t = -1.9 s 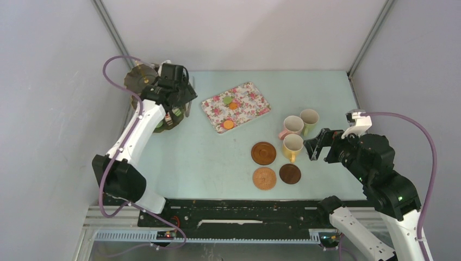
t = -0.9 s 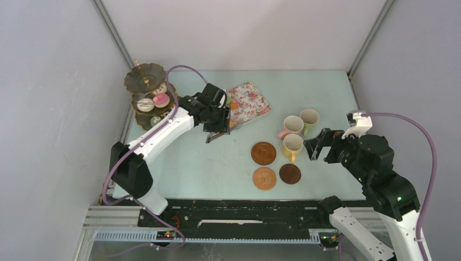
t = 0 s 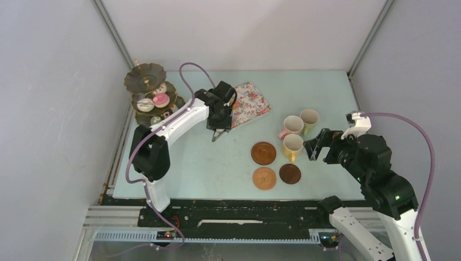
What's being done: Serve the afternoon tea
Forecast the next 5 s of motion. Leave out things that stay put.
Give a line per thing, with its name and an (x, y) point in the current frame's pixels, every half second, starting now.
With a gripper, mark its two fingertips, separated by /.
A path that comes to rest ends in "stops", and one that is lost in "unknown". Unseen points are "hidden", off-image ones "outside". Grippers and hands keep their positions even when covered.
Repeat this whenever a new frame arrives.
metal tongs: (223, 128) (224, 129) (224, 135) (221, 133) (218, 132) (217, 119) (220, 101) (203, 90) (175, 79) (156, 89) (158, 86)
orange macaron: hidden hidden hidden hidden (226, 123) hidden (224, 89) (206, 77) (180, 59) hidden hidden
robot's left gripper: (217, 131)/(228, 131) (220, 133)/(230, 133) (219, 136)/(229, 135) (218, 135)/(227, 133) (217, 134)/(223, 133) (217, 124)/(223, 123) (217, 103)/(223, 102) (204, 92)/(210, 90) (162, 80)/(168, 76) (154, 89)/(160, 86) (155, 86)/(161, 83)

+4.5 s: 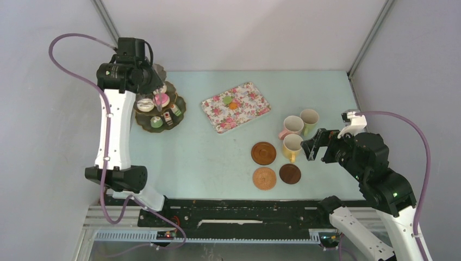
metal tongs: (156, 89) (158, 86) (158, 83) (158, 82) (164, 81) (187, 84) (212, 102) (224, 109) (227, 107) (233, 108) (234, 111)
robot's left gripper: (154, 89)/(160, 86) (155, 86)/(161, 83) (154, 82)/(162, 78) (152, 81)/(162, 76) (156, 78)/(166, 73) (185, 86)/(195, 82) (208, 107)/(217, 104) (223, 116)/(230, 110) (229, 111)/(236, 105) (230, 113)/(239, 107) (230, 117)/(238, 112)
robot's right gripper: (302, 142)/(325, 140) (302, 142)/(325, 140) (303, 142)/(326, 140) (303, 142)/(326, 140) (303, 142)/(326, 140) (304, 141)/(327, 140) (298, 144)/(319, 144) (300, 127)/(322, 131) (295, 129)/(320, 125) (300, 127)/(325, 124) (300, 128)/(325, 124)

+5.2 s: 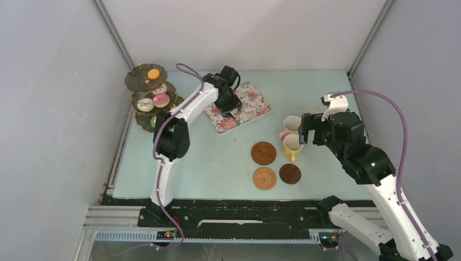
metal tongs: (234, 112) (233, 109) (233, 110) (232, 113) (232, 113) (231, 120) (231, 120) (224, 115) (210, 120) (207, 114) (208, 112)
orange macaron: hidden (231, 106) hidden hidden hidden hidden hidden hidden (220, 107) stops
robot's left gripper: (231, 117)/(239, 111) (228, 113)/(236, 106) (229, 115)/(237, 110) (228, 118)/(235, 113) (229, 117)/(235, 113) (228, 124)/(234, 119) (229, 122)/(234, 119) (222, 118)/(231, 114) (205, 121)/(215, 122) (203, 114)/(211, 115) (203, 115)/(211, 115)

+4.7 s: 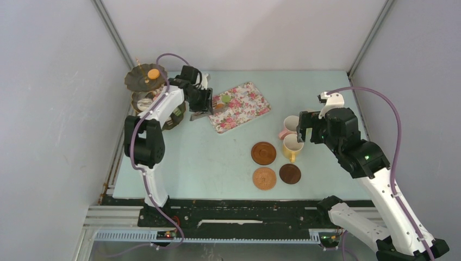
metal tongs: (208, 112) (208, 112) (208, 114) (208, 112) (210, 111) (211, 111) (211, 110) (207, 106) (202, 97) (187, 88) (161, 91)
orange macaron: (220, 106) (220, 106) (219, 106) (221, 105) (222, 105) (223, 104) (222, 102) (219, 98) (213, 86) (196, 68) (164, 67)
robot's left gripper: (204, 113)/(213, 114) (204, 114)/(212, 114) (204, 116)/(211, 116) (205, 114)/(210, 114) (207, 113)/(212, 113) (210, 113)/(214, 113) (210, 112)/(214, 111) (207, 109)/(212, 108) (201, 103)/(205, 101) (189, 90)/(194, 88) (157, 93)/(162, 90)
robot's right gripper: (298, 128)/(323, 125) (298, 128)/(323, 125) (298, 128)/(323, 125) (298, 128)/(323, 125) (298, 128)/(323, 125) (298, 128)/(323, 125) (297, 128)/(322, 125) (296, 129)/(320, 126) (293, 130)/(317, 127) (289, 133)/(312, 128) (286, 136)/(309, 129)

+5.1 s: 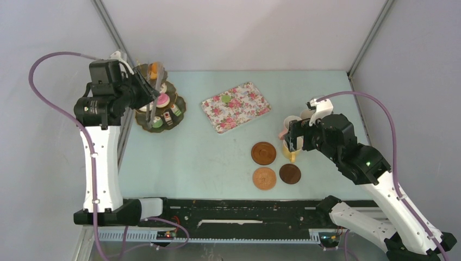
metal tongs: (153, 94) (153, 97) (151, 100) (152, 100) (162, 84) (187, 92) (212, 100) (225, 104) (229, 105) (233, 107) (234, 108)
orange macaron: (153, 69) (152, 75) (153, 81) (153, 87) hidden hidden (155, 86) stops
robot's left gripper: (153, 96)/(158, 93) (152, 101)/(157, 97) (151, 103)/(157, 99) (149, 104)/(157, 98) (160, 89)/(168, 84) (210, 104)/(217, 101) (223, 108)/(230, 102) (224, 106)/(231, 100) (229, 108)/(235, 101) (229, 110)/(235, 104) (230, 110)/(234, 106)
robot's right gripper: (286, 136)/(309, 129) (286, 135)/(310, 128) (286, 135)/(309, 128) (286, 134)/(310, 127) (287, 132)/(311, 126) (293, 123)/(317, 121) (297, 127)/(321, 126) (303, 130)/(327, 130) (304, 133)/(329, 132) stops

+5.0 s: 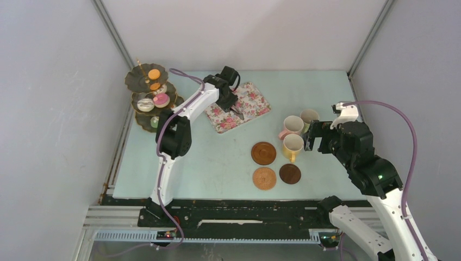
metal tongs: (234, 108) (233, 111) (234, 111) (235, 111) (236, 109) (234, 103) (229, 96) (195, 82) (154, 94) (145, 113) (148, 108)
green macaron: hidden hidden hidden hidden hidden hidden (219, 74) (183, 53) (141, 48) hidden hidden
robot's left gripper: (230, 110)/(234, 106) (229, 114)/(235, 108) (231, 114)/(236, 108) (232, 114)/(236, 108) (233, 113)/(236, 108) (236, 107)/(239, 103) (232, 100)/(235, 96) (198, 80)/(202, 76) (145, 98)/(150, 93) (143, 111)/(148, 106) (143, 104)/(147, 100)
robot's right gripper: (304, 135)/(329, 134) (304, 135)/(329, 134) (304, 135)/(328, 134) (304, 135)/(328, 134) (304, 135)/(328, 134) (302, 135)/(327, 133) (301, 132)/(325, 130) (297, 132)/(321, 130) (291, 135)/(314, 131) stops

